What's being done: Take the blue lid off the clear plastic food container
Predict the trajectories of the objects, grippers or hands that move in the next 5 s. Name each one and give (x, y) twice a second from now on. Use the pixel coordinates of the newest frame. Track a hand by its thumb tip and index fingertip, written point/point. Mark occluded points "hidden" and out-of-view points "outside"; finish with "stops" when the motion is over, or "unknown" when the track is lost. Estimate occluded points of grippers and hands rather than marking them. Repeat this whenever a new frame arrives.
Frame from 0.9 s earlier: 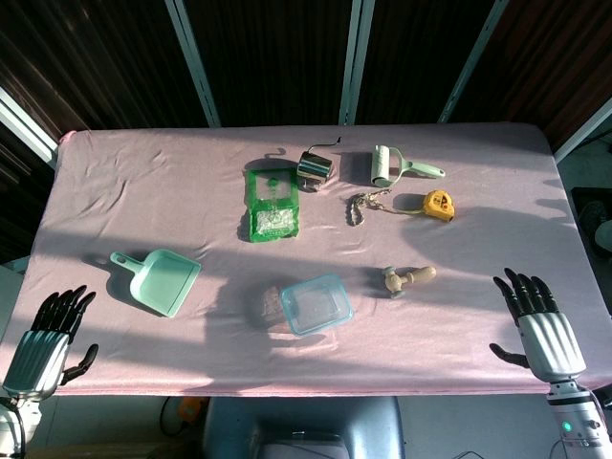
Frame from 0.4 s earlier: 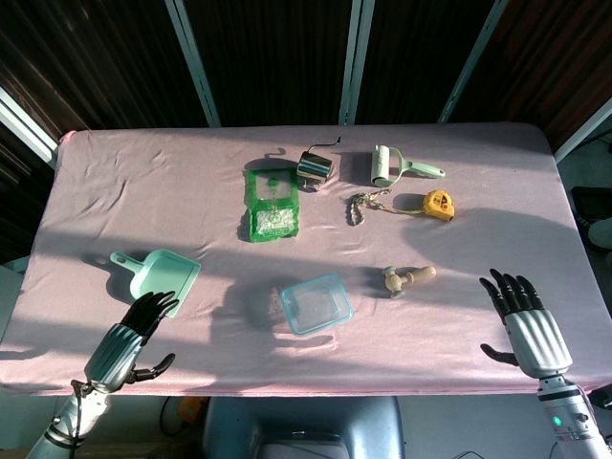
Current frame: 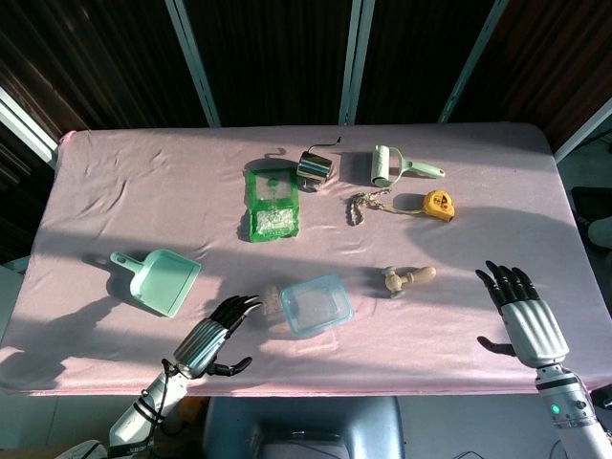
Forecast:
blue plastic lid: (317, 304) (317, 304) (317, 304) (317, 301) (317, 300) (322, 306) (326, 311) stops
clear plastic food container: (316, 307) (316, 307) (316, 307) (316, 304) (317, 302) (321, 308) (325, 313) stops
left robot hand: (251, 359)/(262, 303) (287, 340)/(297, 286) (308, 341)/(319, 288) (309, 334)/(321, 283) (305, 330)/(317, 279) (308, 335)/(321, 284) (310, 339)/(325, 289) (310, 343)/(327, 294) stops
right robot hand: (478, 338)/(476, 271) (482, 336)/(482, 268) (485, 336)/(486, 267) (489, 336)/(491, 267) (480, 337)/(477, 269) (441, 339)/(421, 277) (386, 339)/(371, 307) (352, 341)/(341, 325) (353, 340)/(343, 324) (355, 339)/(346, 323) (359, 337)/(349, 321)

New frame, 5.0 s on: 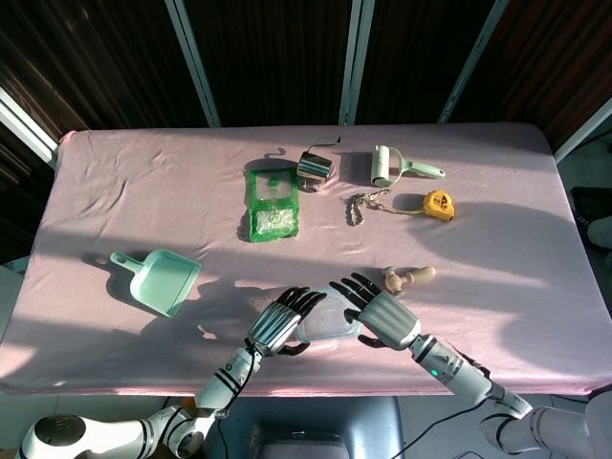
blue plastic lid: (328, 314) (327, 314) (326, 314) (325, 313) (325, 311) (325, 310) (325, 312) (325, 313) (330, 306) (354, 281) (369, 287)
clear plastic food container: (327, 316) (326, 316) (325, 316) (325, 315) (325, 315) (325, 315) (324, 317) (324, 321) (334, 340) stops
left robot hand: (309, 343)/(326, 295) (309, 343)/(326, 295) (308, 343)/(326, 296) (307, 343)/(324, 296) (307, 342)/(324, 296) (305, 343)/(325, 298) (303, 345)/(326, 301) (302, 345)/(325, 300) (289, 329)/(309, 285) (259, 313)/(275, 268) (223, 317)/(233, 269)
right robot hand: (359, 337)/(349, 321) (358, 336)/(348, 320) (355, 335)/(346, 319) (354, 333)/(344, 317) (353, 329)/(344, 313) (351, 327)/(343, 311) (346, 321)/(338, 307) (342, 321)/(338, 316) (345, 312)/(341, 305) (367, 286)/(363, 279) (378, 302)/(354, 263)

